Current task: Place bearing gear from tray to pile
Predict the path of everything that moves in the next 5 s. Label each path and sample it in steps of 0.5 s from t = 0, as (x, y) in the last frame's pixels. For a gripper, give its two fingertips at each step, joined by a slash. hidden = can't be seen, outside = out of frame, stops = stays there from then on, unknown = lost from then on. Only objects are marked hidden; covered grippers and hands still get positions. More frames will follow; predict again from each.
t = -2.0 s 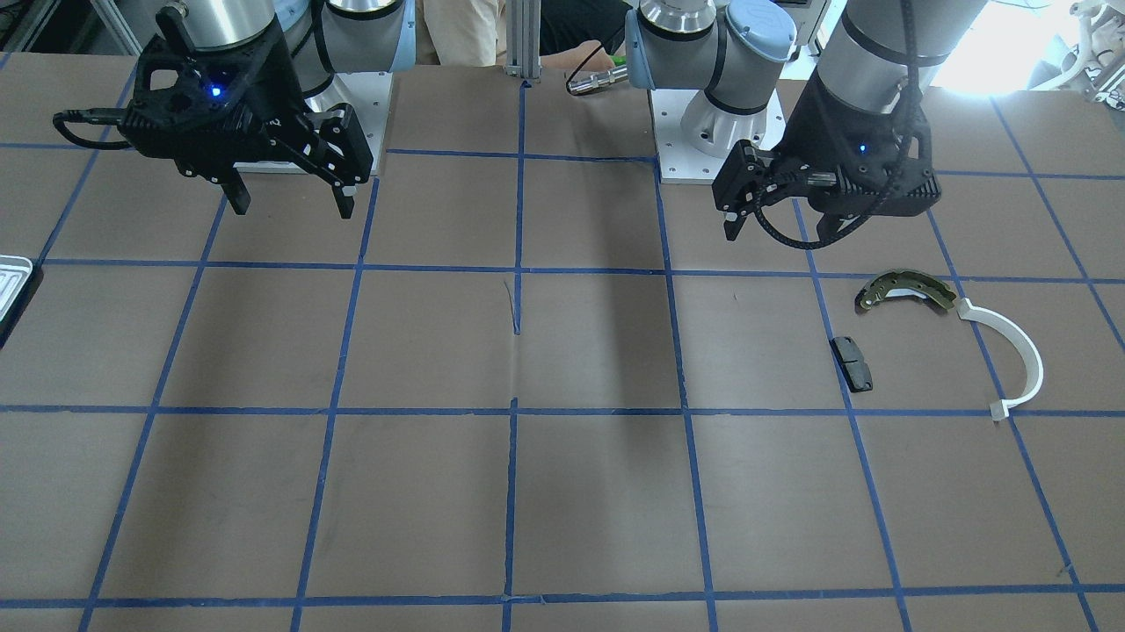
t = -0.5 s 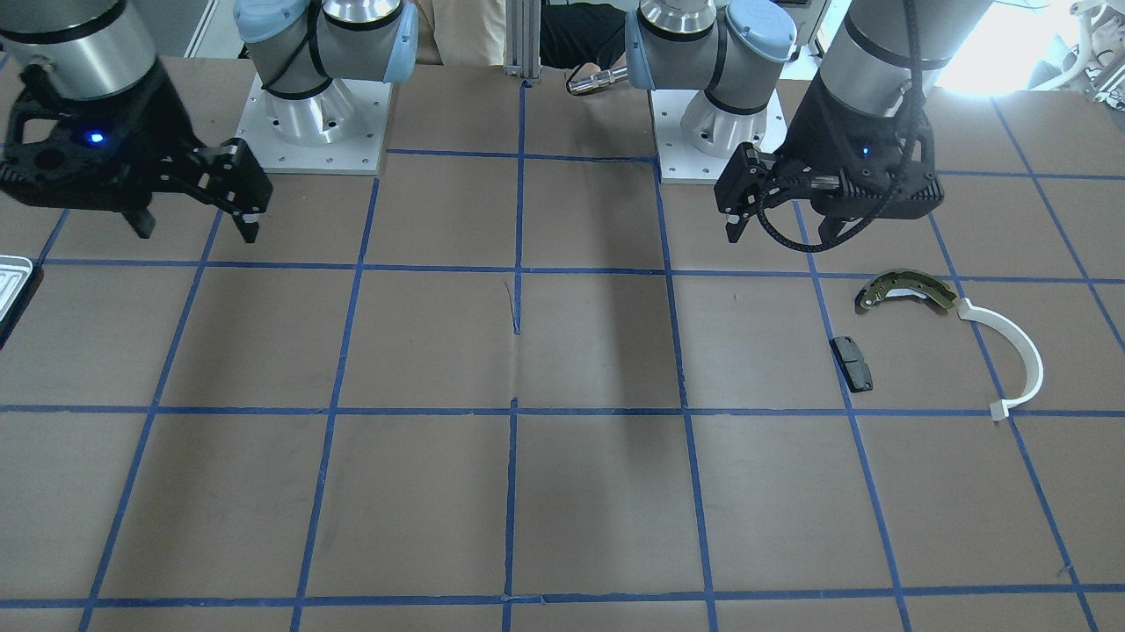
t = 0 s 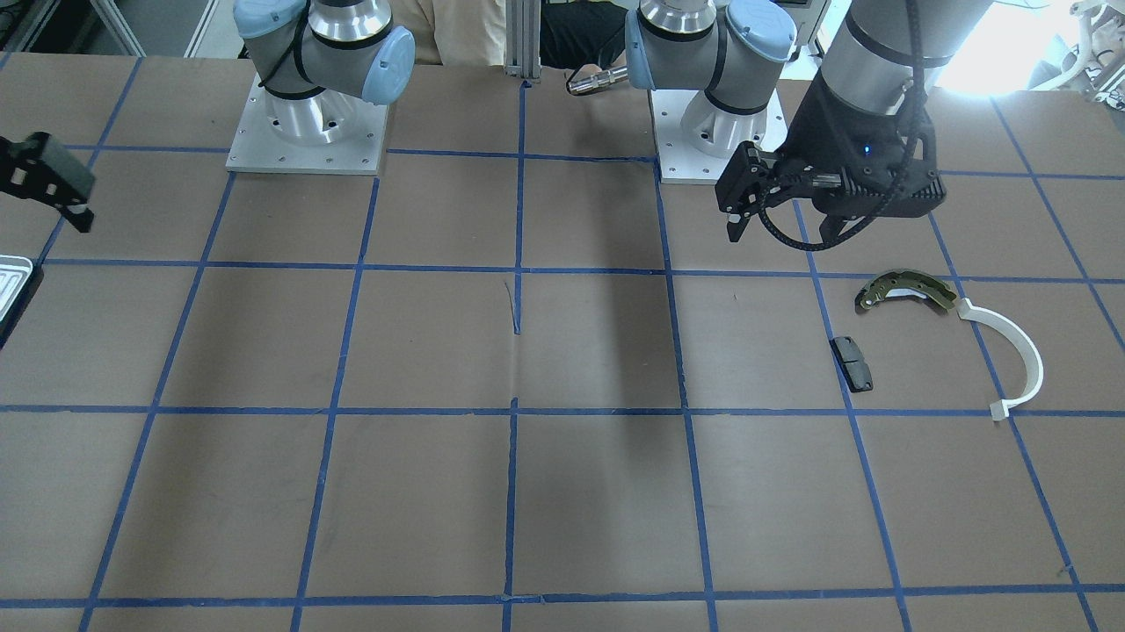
robot's right gripper: (22, 217)/outside outside outside (1, 299)/outside outside outside outside (13, 294)/(2, 295) (151, 294)/(140, 293) (301, 302)/(292, 298) (449, 339)/(442, 335)

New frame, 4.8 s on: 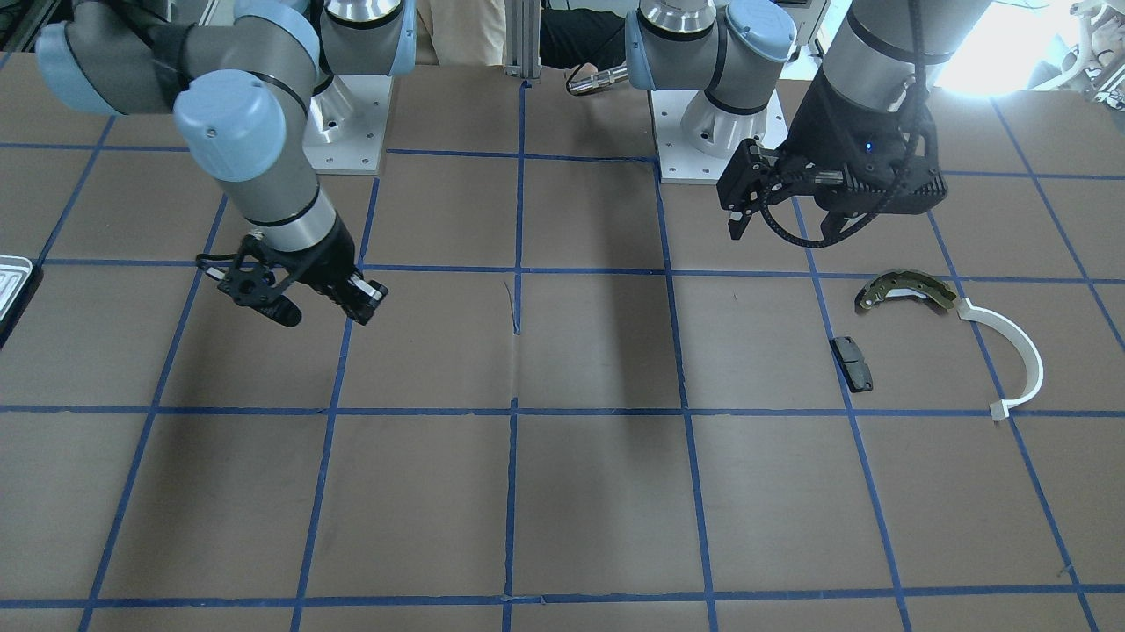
robot's left gripper: (819, 237)/(735, 235) (816, 236)/(733, 234) (817, 236)/(733, 234) (806, 250)/(724, 248) (677, 302)/(602, 297) (564, 343)/(498, 341) (536, 354)/(474, 357) (530, 360)/(471, 363) (529, 363)/(473, 365) (524, 365)/(486, 366) (520, 369)/(496, 369)
robot's right gripper: (381, 323)/(373, 318) (506, 351)/(500, 346) (527, 363)/(496, 342) (434, 367)/(375, 349) (210, 318)/(137, 309) (7, 289)/outside outside outside outside outside outside

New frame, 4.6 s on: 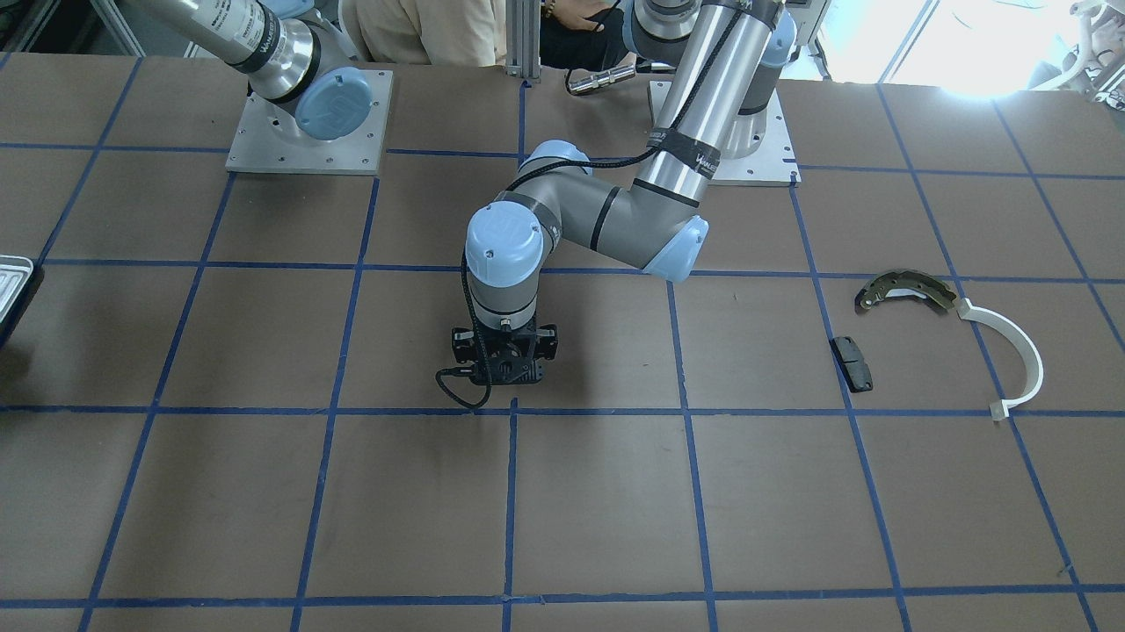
robot's left gripper: (523, 365)/(488, 367) (522, 371)/(502, 371) (570, 385)/(551, 385) (739, 395)/(718, 393) (879, 383)/(859, 379) (915, 378)/(895, 373) (950, 392)/(897, 380) (892, 406)/(826, 394) (737, 410)/(671, 412) (615, 406)/(550, 408) (580, 402)/(518, 403)
robot's right gripper: outside outside outside (185, 285)/(168, 282) (393, 345)/(380, 338) (510, 392)/(497, 382) (528, 412)/(477, 382) (438, 418)/(368, 390) (325, 273)/(234, 253) (313, 214)/(221, 201) (312, 243)/(220, 235)

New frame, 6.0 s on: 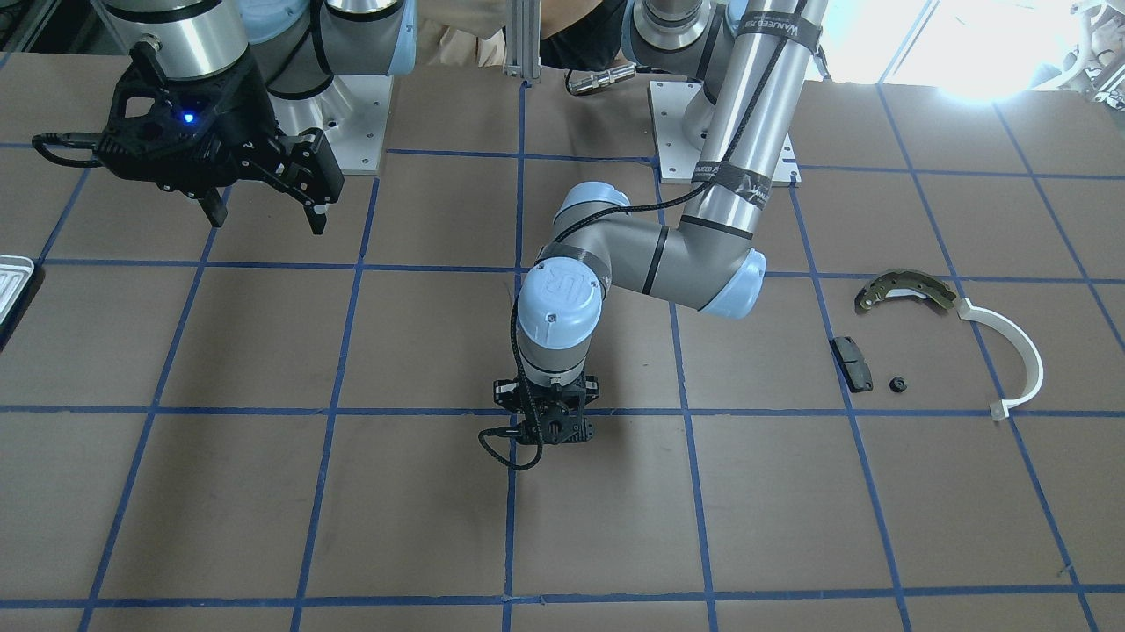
robot's left gripper: (554, 414)/(534, 415) (652, 419)/(634, 420) (821, 403)/(803, 403) (932, 386)/(915, 384) (940, 384)/(925, 381) (931, 384)/(915, 381) (969, 394)/(902, 381) (866, 359)/(786, 353) (796, 292)/(712, 287) (827, 250)/(744, 251) (832, 222)/(751, 228)

